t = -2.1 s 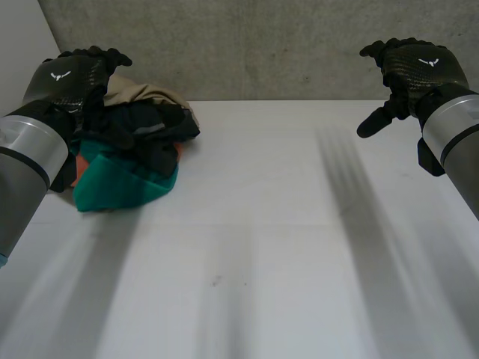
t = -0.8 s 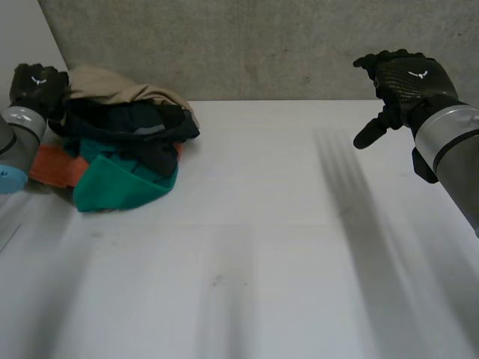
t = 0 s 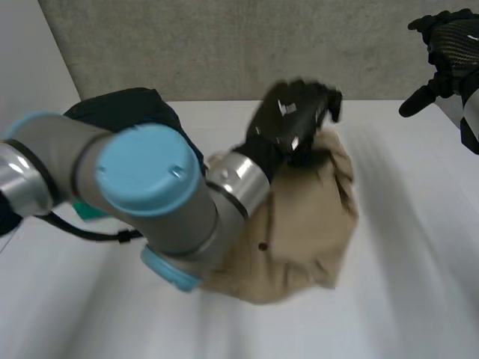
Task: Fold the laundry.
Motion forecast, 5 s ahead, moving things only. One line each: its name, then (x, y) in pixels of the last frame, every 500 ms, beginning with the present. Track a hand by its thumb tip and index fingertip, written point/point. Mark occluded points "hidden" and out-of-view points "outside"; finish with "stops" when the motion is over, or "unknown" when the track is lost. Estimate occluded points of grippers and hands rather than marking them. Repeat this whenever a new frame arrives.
tan shorts: (275, 221) (281, 234) (282, 234) (268, 222) (282, 230) (297, 241) (291, 235) (304, 185) (307, 145) (296, 129) (299, 217)
left robot hand: (326, 157)/(337, 118) (237, 248)/(263, 182) (204, 278)/(230, 228) (265, 168)/(290, 121) (303, 161)/(341, 93) (228, 258)/(254, 198) (186, 261)/(195, 225) (184, 160)/(192, 128) (187, 116)/(197, 81) (199, 129)/(212, 93) (163, 311)/(210, 258)
right robot hand: (403, 112)/(409, 27) (379, 215)/(338, 149) (359, 256)/(321, 188) (384, 228)/(363, 157) (397, 215)/(374, 143) (393, 256)/(353, 195) (390, 254)/(357, 213) (415, 164)/(396, 133) (417, 119)/(402, 86) (392, 122)/(379, 86) (428, 258)/(391, 221)

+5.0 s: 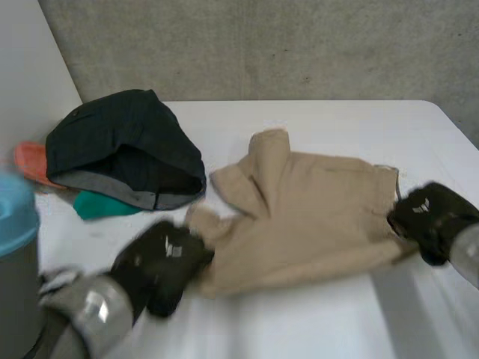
tan shorts: (299, 217) (302, 255) (301, 252) (300, 249) (296, 246) (288, 241) (295, 219) (302, 205) (299, 208) (329, 217) (293, 224)
left robot hand: (163, 311)/(210, 258) (196, 297)/(242, 244) (210, 232)/(238, 190) (210, 230)/(236, 194) (200, 243)/(228, 191) (223, 258)/(248, 216) (232, 199)/(254, 160) (232, 160)/(253, 112) (227, 179)/(251, 111) (214, 177)/(238, 101) (192, 159)/(218, 85)
right robot hand: (428, 258)/(391, 221) (440, 285)/(396, 242) (431, 278)/(391, 234) (431, 275)/(391, 231) (426, 271)/(388, 227) (428, 249)/(387, 201) (413, 211)/(384, 171) (399, 206)/(381, 173) (400, 245)/(385, 211) (460, 203)/(434, 168) (244, 236)/(216, 202)

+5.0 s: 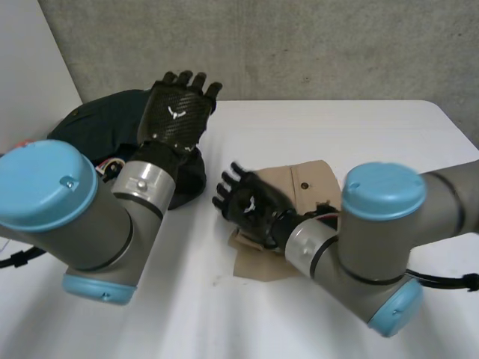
tan shorts: (293, 224) (293, 224) (290, 227) (290, 227) (324, 208) (410, 161) (436, 151) (443, 159) stops
dark navy shorts: (126, 150) (126, 150) (126, 150) (126, 150) (126, 150) (126, 150) (126, 150) (129, 152) (197, 169) (296, 188) (301, 182)
left robot hand: (192, 159)/(218, 85) (257, 217)/(279, 156) (256, 239)/(277, 178) (282, 208)/(335, 128) (299, 225)/(366, 141) (300, 217)/(369, 129) (291, 203)/(353, 113) (181, 139)/(203, 73) (182, 145)/(195, 111) (281, 167)/(299, 126) (283, 183)/(302, 140)
right robot hand: (244, 236)/(216, 202) (334, 224)/(312, 168) (343, 241)/(320, 186) (351, 249)/(336, 189) (364, 236)/(352, 186) (447, 170)/(448, 141) (475, 159)/(473, 141) (428, 175)/(405, 112) (384, 225)/(349, 163) (391, 196)/(367, 133) (384, 166)/(361, 117)

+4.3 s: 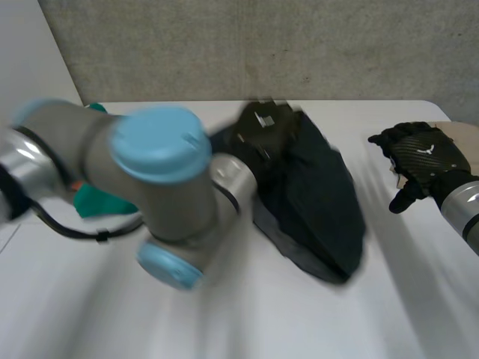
dark navy shorts: (293, 191) (299, 185) (304, 178) (303, 191) (310, 200) (310, 200) (292, 204) (275, 208) (267, 217) (266, 223) (268, 208)
left robot hand: (281, 161)/(298, 120) (282, 177)/(301, 134) (283, 193)/(303, 149) (307, 241)/(329, 196) (226, 211)/(251, 124) (226, 236)/(245, 197) (210, 178)/(228, 140) (195, 120)/(211, 83) (165, 126)/(180, 71) (151, 236)/(175, 180) (144, 272)/(171, 226)
right robot hand: (394, 208)/(370, 139) (387, 178)/(363, 123) (380, 148)/(357, 107) (364, 135)/(339, 102) (394, 173)/(372, 105) (364, 267)/(368, 205) (364, 203)/(358, 151) (363, 138)/(348, 98) (361, 158)/(338, 107) (354, 254)/(328, 204) (364, 263)/(339, 221)

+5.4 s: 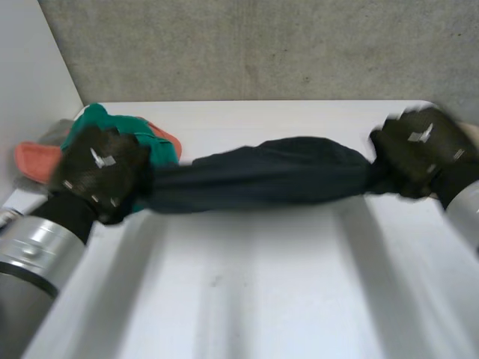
dark navy shorts: (262, 176) (277, 151) (278, 84) (276, 146) (274, 209) (273, 247) (271, 246) (268, 244) (266, 236) (266, 235) (273, 235)
left robot hand: (123, 214)/(148, 168) (150, 96)/(172, 56) (165, 97)/(180, 52) (178, 136)/(193, 95) (191, 175)/(207, 138) (200, 198)/(217, 165) (193, 199)/(211, 170) (186, 207)/(198, 181) (183, 300)/(203, 238) (181, 352)/(207, 292) (193, 288)/(219, 243)
right robot hand: (393, 188)/(373, 142) (404, 93)/(388, 61) (385, 49)/(371, 15) (388, 136)/(368, 99) (391, 224)/(365, 184) (394, 277)/(363, 236) (397, 278)/(362, 238) (394, 278)/(358, 234) (387, 232)/(358, 200) (388, 225)/(362, 193) (397, 231)/(371, 196)

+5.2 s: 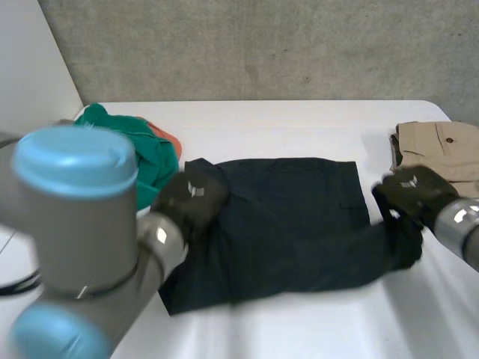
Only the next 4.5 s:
dark navy shorts: (278, 233) (280, 226) (281, 218) (283, 211) (277, 201) (271, 190) (268, 185) (268, 187) (268, 190) (268, 191)
left robot hand: (201, 243)/(226, 198) (202, 214)/(227, 168) (204, 186)/(228, 138) (205, 157)/(228, 108) (202, 152)/(220, 110) (198, 147)/(212, 112) (195, 148)/(208, 115) (193, 160)/(210, 120) (190, 172)/(213, 124) (189, 179)/(214, 126)
right robot hand: (400, 228)/(376, 194) (392, 215)/(368, 176) (384, 203)/(360, 157) (376, 190)/(352, 138) (369, 168)/(348, 116) (361, 146)/(344, 93) (358, 142)/(343, 92) (364, 166)/(348, 125) (369, 190)/(353, 158) (372, 205)/(356, 178)

